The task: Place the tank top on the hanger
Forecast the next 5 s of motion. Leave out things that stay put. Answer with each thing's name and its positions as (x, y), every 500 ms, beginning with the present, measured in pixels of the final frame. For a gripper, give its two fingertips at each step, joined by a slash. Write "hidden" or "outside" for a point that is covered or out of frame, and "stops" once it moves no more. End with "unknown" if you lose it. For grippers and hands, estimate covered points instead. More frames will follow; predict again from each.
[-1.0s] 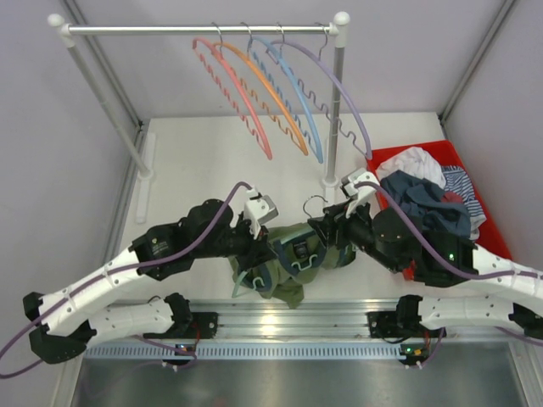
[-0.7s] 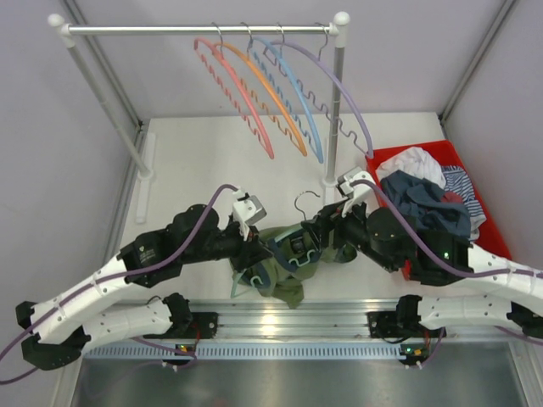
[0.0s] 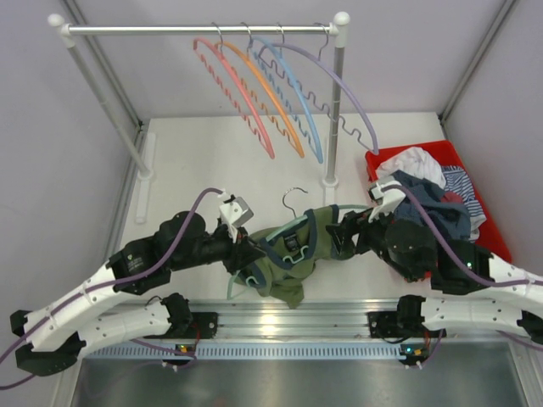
green tank top: (290, 254) (289, 252) (287, 248) (279, 241) (268, 233) (229, 198) (194, 165) (185, 158) (176, 151) (173, 153) (171, 153)
mint green hanger: (287, 240) (281, 237) (275, 234) (256, 219) (231, 199) (180, 147) (140, 105) (133, 97) (127, 89) (113, 92) (115, 93)
robot's left gripper: (263, 249)/(265, 252) (258, 248)/(260, 251) (248, 246)/(250, 249) (226, 242)/(229, 244) (212, 212)/(216, 212) (160, 158)/(164, 158) (121, 108)/(125, 108) (109, 98)/(113, 97) (111, 98)/(116, 97) (93, 95)/(113, 90) (137, 110)/(156, 107)
robot's right gripper: (327, 225)/(350, 215) (333, 215)/(334, 215) (332, 215)/(337, 213) (320, 221)/(333, 216) (295, 242)/(307, 234) (297, 233)/(307, 226) (296, 223)/(306, 215) (296, 222)/(305, 215) (295, 222)/(305, 214) (292, 224)/(308, 212) (288, 223)/(311, 206)

